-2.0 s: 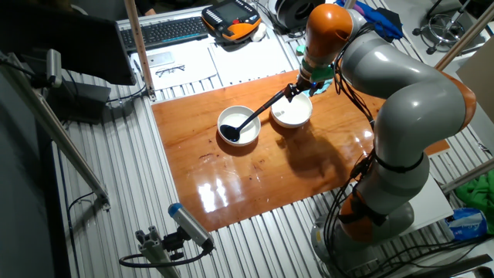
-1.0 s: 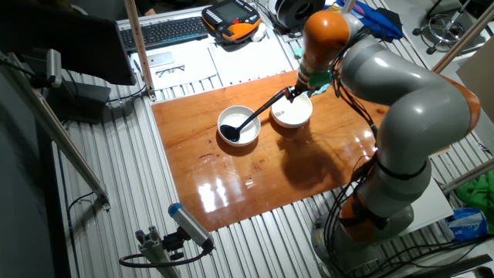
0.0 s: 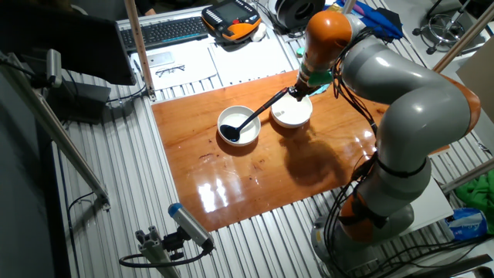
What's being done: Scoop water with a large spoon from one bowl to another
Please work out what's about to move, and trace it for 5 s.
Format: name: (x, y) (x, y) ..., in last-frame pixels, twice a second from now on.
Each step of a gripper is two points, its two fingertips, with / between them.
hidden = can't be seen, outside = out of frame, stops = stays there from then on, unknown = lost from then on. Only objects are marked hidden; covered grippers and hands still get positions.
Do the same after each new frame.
gripper: (297, 100)/(298, 100) (297, 100)/(297, 100) (295, 100)/(295, 100) (293, 102)/(293, 102) (291, 103)/(291, 103) (288, 104)/(288, 104) (286, 106)/(286, 106) (283, 108)/(283, 108) stops

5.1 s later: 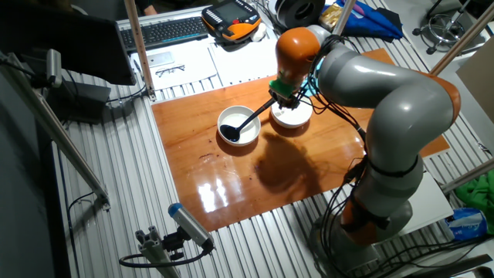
gripper: (281, 107)/(281, 107) (280, 106)/(280, 106) (280, 106)/(280, 106) (281, 106)/(281, 106) (280, 105)/(280, 105) (270, 102)/(270, 102) (266, 102)/(266, 102) (263, 102)/(263, 102) stops

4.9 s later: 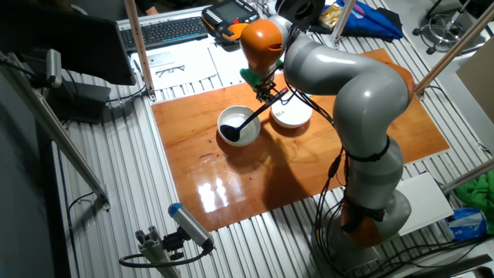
gripper: (261, 99)/(262, 100) (259, 97)/(264, 102) (259, 97)/(264, 102) (259, 98)/(264, 102) (259, 99)/(264, 104) (258, 100)/(263, 106) (257, 98)/(266, 109) (257, 99)/(266, 111) stops

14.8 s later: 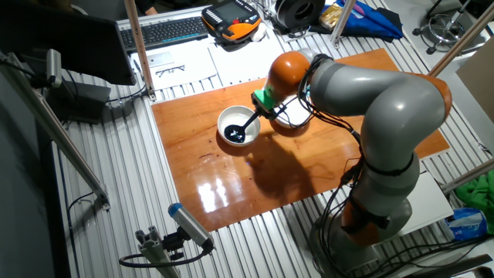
black ladle: (252, 118) (252, 116) (253, 114) (255, 111) (257, 109) (258, 107) (259, 105) (261, 104) (266, 101) (273, 98) (280, 97)
gripper: (257, 111)/(260, 115) (258, 109)/(261, 112) (259, 106)/(262, 110) (261, 102)/(265, 106) (263, 98)/(266, 102) (262, 97)/(266, 101) (263, 96)/(267, 100) (266, 94)/(270, 97) (270, 91)/(274, 94) (277, 88)/(281, 91) (285, 88)/(288, 91)

